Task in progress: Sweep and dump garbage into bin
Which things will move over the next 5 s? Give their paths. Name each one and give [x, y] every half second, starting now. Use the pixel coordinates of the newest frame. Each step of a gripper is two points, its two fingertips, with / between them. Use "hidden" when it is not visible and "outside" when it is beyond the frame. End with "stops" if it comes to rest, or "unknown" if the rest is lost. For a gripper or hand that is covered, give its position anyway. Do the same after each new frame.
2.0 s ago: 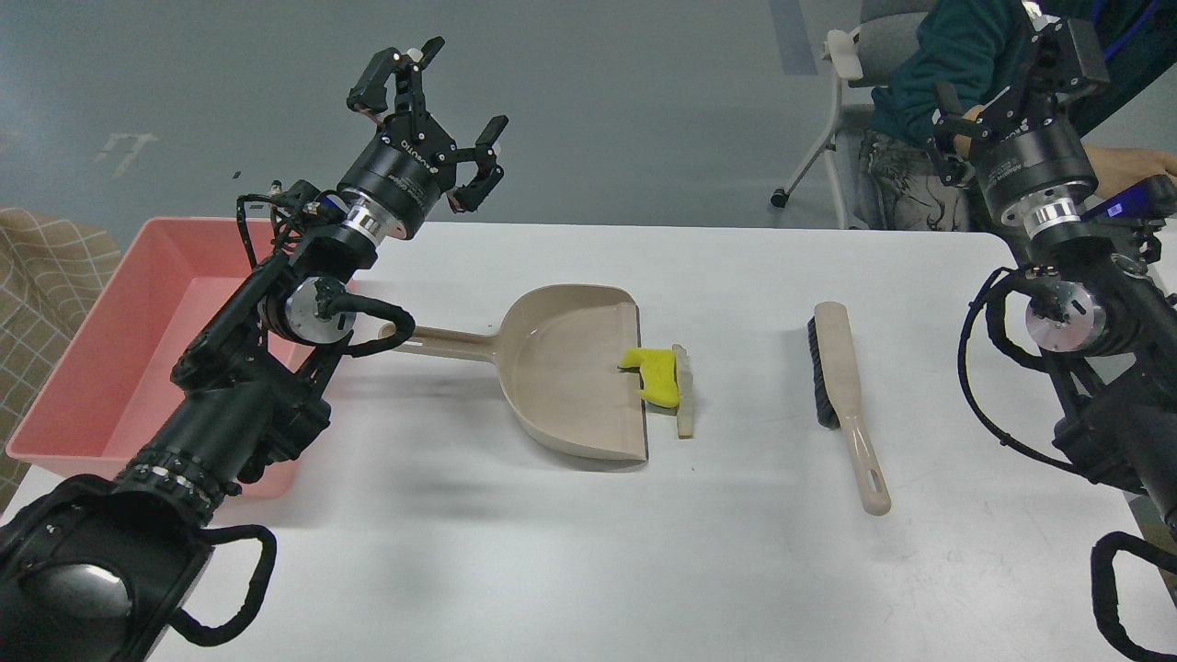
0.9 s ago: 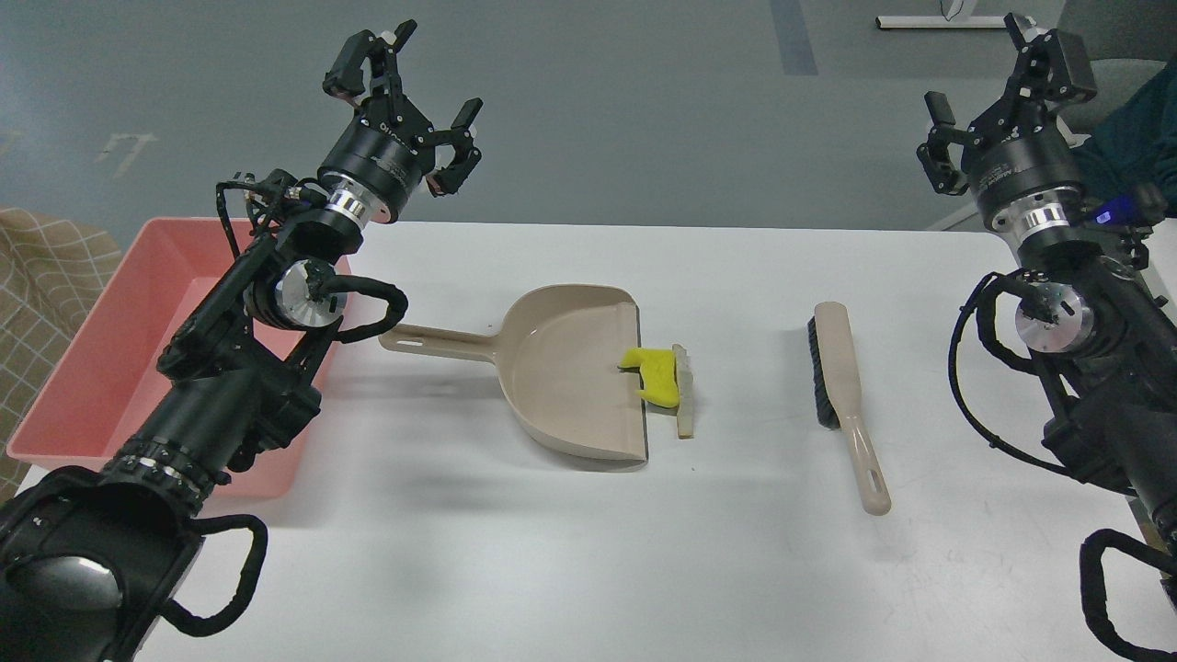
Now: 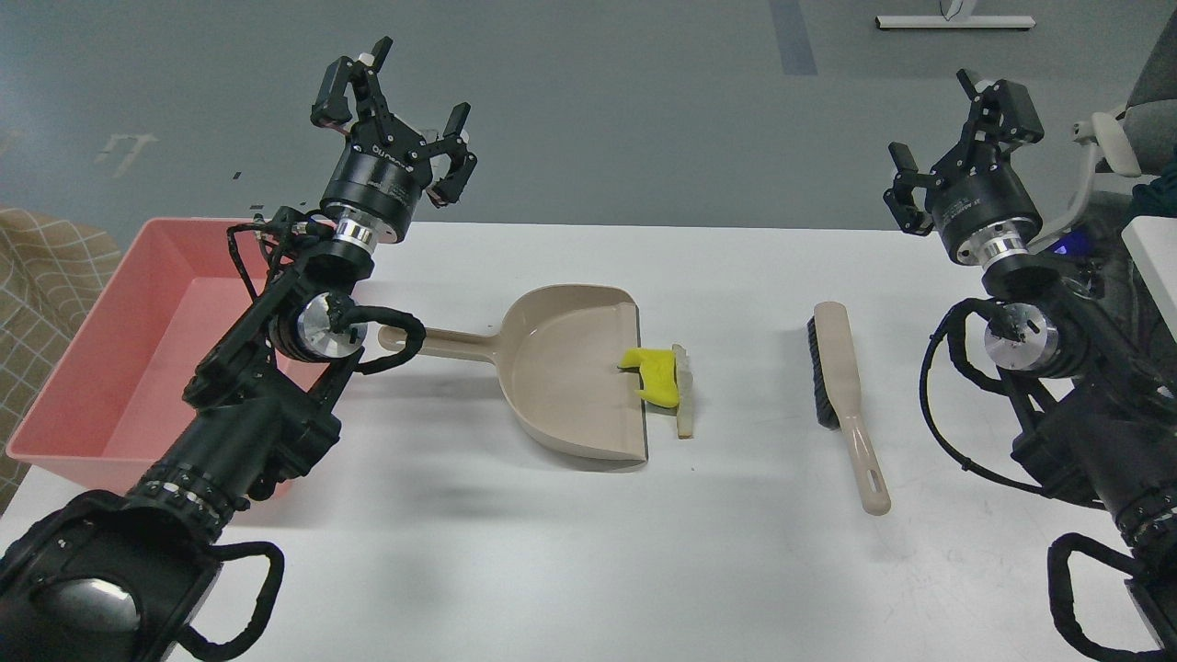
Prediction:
robot's left gripper: [387, 46]/[460, 105] [383, 33]/[458, 92] [413, 71]/[474, 135] [441, 132]/[462, 200] [459, 286]/[445, 329] [458, 326]/[430, 365] [451, 332]/[424, 375] [446, 314]/[419, 357] [434, 327]/[431, 333] [435, 324]/[435, 324] [428, 314]/[428, 314]
robot's right gripper: [966, 75]/[900, 141] [950, 76]/[885, 144] [947, 75]/[881, 143] [945, 83]/[880, 151] [935, 89]/[871, 155] [937, 95]/[873, 161] [943, 94]/[879, 160] [945, 94]/[881, 160] [950, 95]/[885, 160] [963, 146]/[929, 219] [953, 314]/[973, 371]

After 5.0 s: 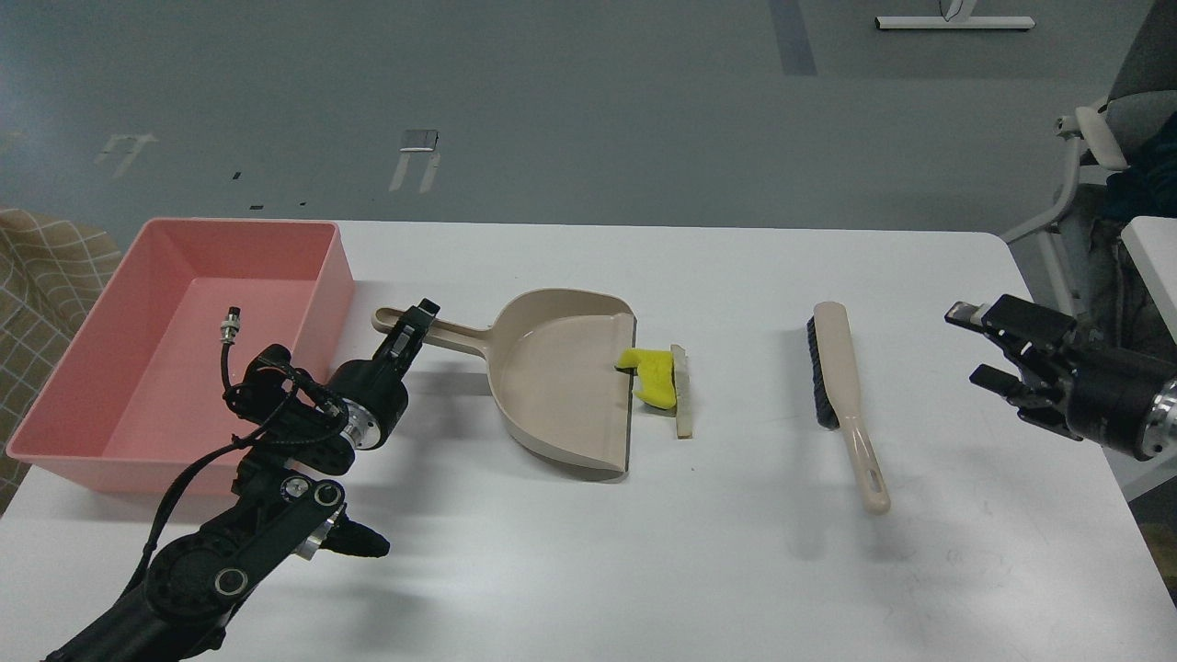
beige hand brush: [842, 393] [842, 393] [842, 393] [842, 393] [842, 393] [842, 393] [841, 395] [827, 397] [764, 399] [675, 406] [632, 376]
yellow sponge: [651, 375] [651, 375] [651, 375] [651, 375] [651, 375] [651, 375] [651, 375] [651, 375] [636, 376] [609, 377] [563, 367]
triangular bread slice: [684, 392] [684, 392] [684, 392] [684, 392] [684, 392] [684, 392] [684, 392] [684, 392] [669, 394] [642, 399] [605, 401]
robot's right gripper: [951, 327]/[974, 382] [903, 401]/[934, 436] [858, 439]/[892, 466] [845, 444]/[877, 469] [825, 446]/[854, 468] [825, 447]/[853, 467] [830, 456]/[847, 469] [835, 464]/[835, 464] [795, 455]/[795, 455] [699, 479]/[699, 479] [636, 455]/[636, 455]

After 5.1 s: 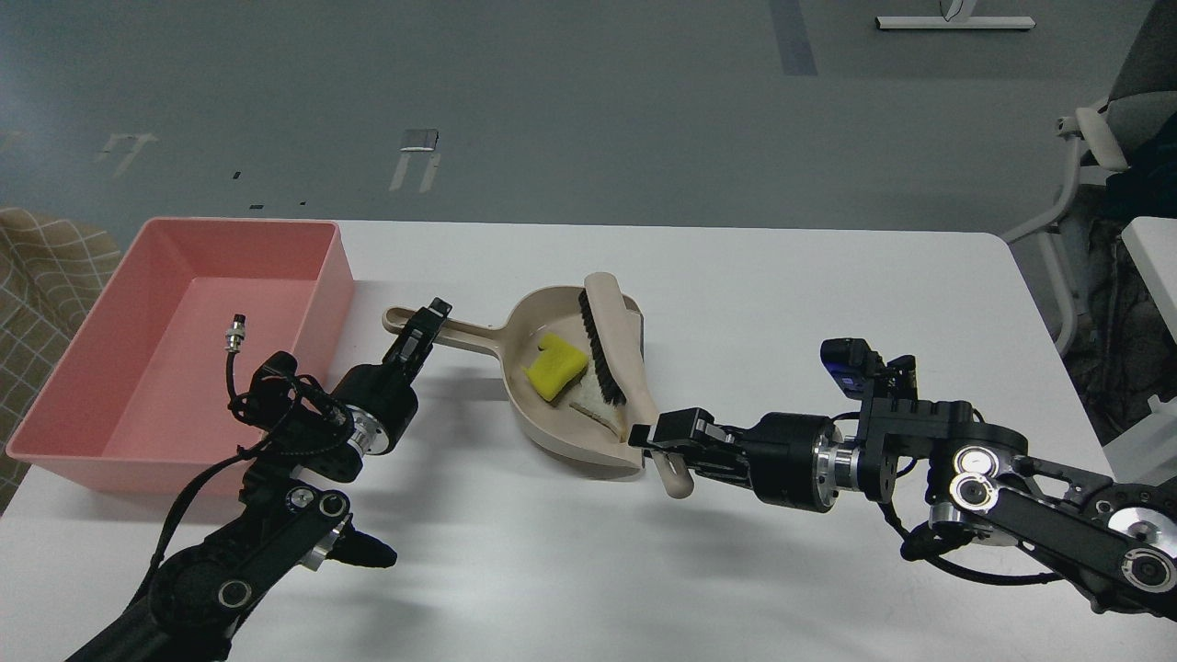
beige dustpan: [557, 368] [521, 300] [446, 221] [201, 234] [103, 241] [41, 224] [15, 102] [317, 133] [551, 226] [600, 301] [594, 347]
beige hand brush: [625, 371] [751, 370] [878, 399] [868, 396] [860, 397] [855, 395] [859, 390] [867, 381] stops
yellow sponge: [555, 366] [516, 297] [435, 218] [177, 237] [149, 282] [229, 343] [294, 340] stops
triangular bread slice: [600, 401] [564, 323] [493, 239] [252, 253] [202, 309] [235, 380] [217, 373] stops
robot's left gripper: [440, 312]/[440, 312] [425, 281]/[425, 281] [268, 184]/[268, 184] outside outside outside outside outside [434, 138]/[434, 138] [476, 220]/[476, 220] [482, 268]/[481, 271]
robot's right gripper: [639, 442]/[639, 442] [816, 399]/[816, 399] [878, 464]/[878, 464] [870, 462]/[870, 462] [861, 467]/[861, 467] [860, 463]/[860, 463] [861, 457]/[861, 457] [871, 449]/[871, 449] stops

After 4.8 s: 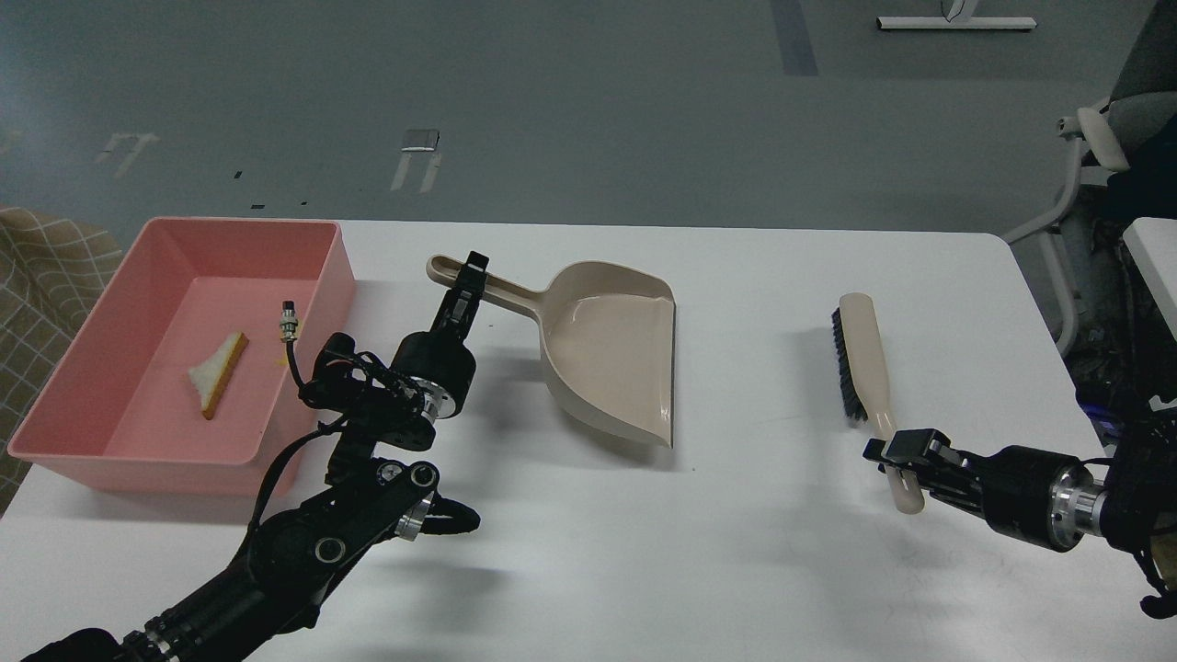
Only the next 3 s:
beige dustpan: [594, 342] [596, 357] [596, 368] stops
robot's left gripper: [478, 263]/[478, 263] [487, 267]/[466, 313] [485, 322]/[462, 367] [464, 346]/[444, 390] [464, 306]/[446, 349] [320, 96]/[335, 162] outside/[343, 3]
robot's right gripper: [873, 457]/[873, 457] [869, 457]/[869, 457] [863, 461]/[863, 461] [855, 456]/[891, 492] [917, 421]/[962, 468] [1072, 175]/[1063, 252] outside/[1008, 76]

